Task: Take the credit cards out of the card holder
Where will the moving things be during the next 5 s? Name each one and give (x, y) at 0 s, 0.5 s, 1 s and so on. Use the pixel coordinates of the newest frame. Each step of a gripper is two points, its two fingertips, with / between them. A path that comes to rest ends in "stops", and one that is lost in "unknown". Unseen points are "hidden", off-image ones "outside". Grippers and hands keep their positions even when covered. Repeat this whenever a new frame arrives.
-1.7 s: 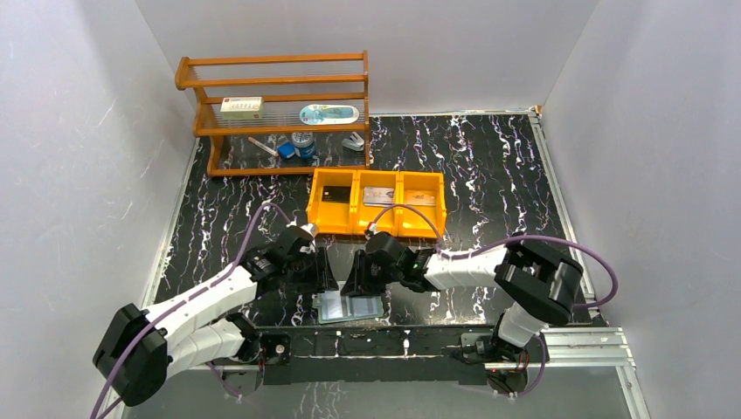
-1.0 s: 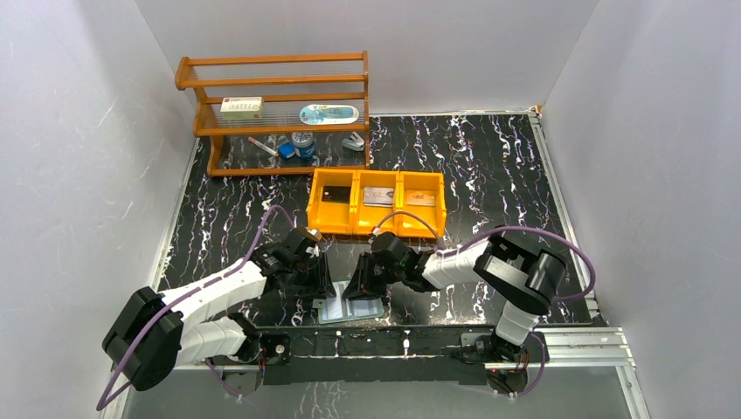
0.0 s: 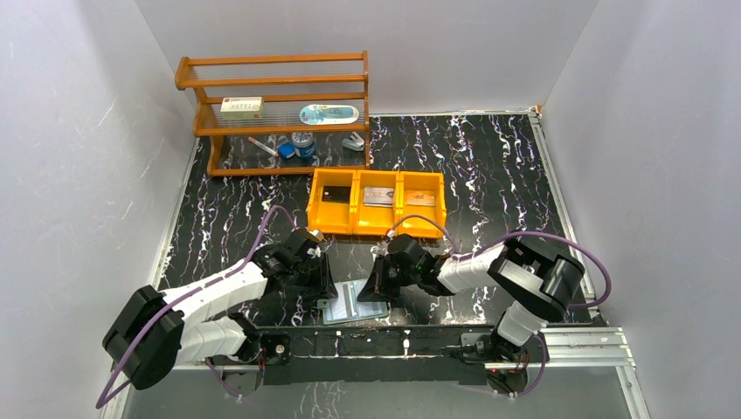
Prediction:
left gripper: (324, 300)/(338, 296) (308, 286)/(321, 278) (290, 287)/(303, 278) (289, 287)/(301, 278) (298, 286)/(311, 277) (307, 286)/(321, 276) (317, 285)/(332, 276) (323, 295)/(336, 293) (328, 294)/(340, 291) (332, 288)/(345, 283) (330, 287)/(344, 282)
right gripper: (357, 300)/(366, 301) (332, 289)/(348, 289) (322, 297)/(335, 299) (323, 301)/(336, 302) (327, 298)/(341, 300) (331, 296)/(347, 297) (335, 293)/(352, 295) (338, 293)/(355, 296) (341, 293)/(358, 297) (346, 286)/(360, 290) (354, 285)/(369, 289)

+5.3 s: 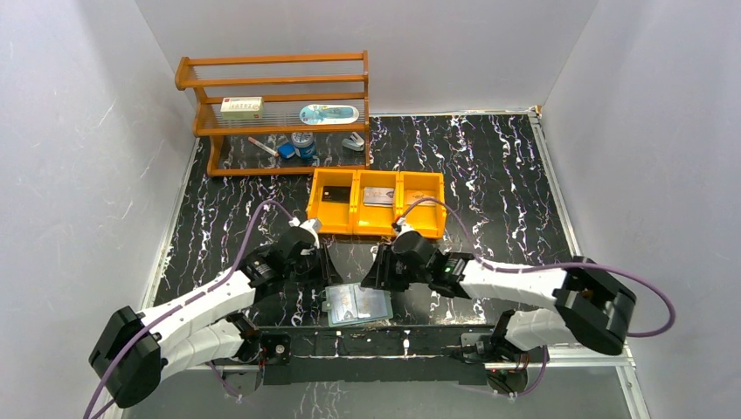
silver credit card: (345, 304) (345, 304) (345, 304) (346, 304) (347, 304) (348, 304) (351, 304) (353, 304) (357, 303) stops
left gripper: (328, 286)/(343, 281) (327, 296)/(341, 293) (326, 300)/(340, 298) (326, 302)/(339, 300) (327, 302)/(340, 301) (328, 303)/(340, 302) (328, 303)/(340, 302) (328, 303)/(340, 302) (327, 303)/(340, 302) (325, 301)/(338, 300) (338, 294)/(354, 293)
right gripper: (360, 285)/(375, 289) (348, 297)/(361, 300) (347, 301)/(357, 303) (348, 301)/(356, 303) (350, 302)/(355, 304) (351, 303)/(355, 305) (354, 306)/(358, 307) (356, 306)/(360, 307) (361, 303)/(364, 305) stops

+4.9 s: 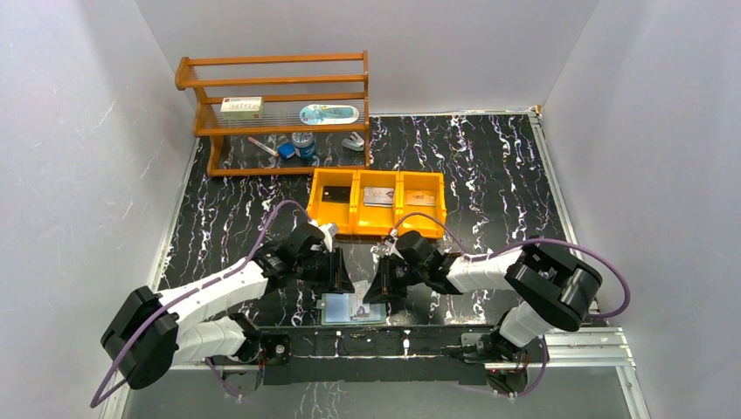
silver credit card: (360, 299) (356, 295) (353, 293) (352, 293) (363, 280) (382, 229) (373, 197) hidden hidden hidden hidden
left gripper: (338, 293)/(354, 292) (336, 299)/(351, 299) (335, 303)/(348, 304) (335, 303)/(347, 304) (331, 291)/(345, 290) (321, 266)/(333, 262) (298, 257)/(310, 253) stops
right gripper: (362, 301)/(366, 303) (358, 297)/(362, 299) (354, 294)/(358, 296) (351, 293)/(355, 295) (363, 279)/(366, 281) (380, 232)/(384, 235) (370, 195)/(374, 198) (364, 200)/(367, 204) stops

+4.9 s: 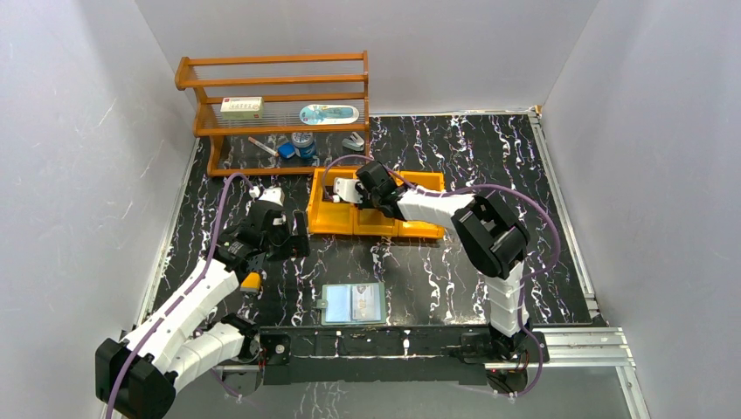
left gripper: (298, 257)/(310, 253) (299, 259)/(312, 255) (311, 266)/(327, 262) (330, 278)/(351, 274) (340, 298)/(360, 296) (343, 302)/(365, 300) (348, 306)/(365, 301) stops
right gripper: (360, 204)/(368, 208) (364, 193)/(376, 206) (365, 226)/(381, 236) (365, 285)/(382, 287) (367, 294)/(383, 296) (366, 293)/(382, 296) (365, 293)/(381, 296) (365, 293)/(381, 296) (365, 292)/(381, 296) (368, 293)/(383, 297) (375, 295)/(388, 299)

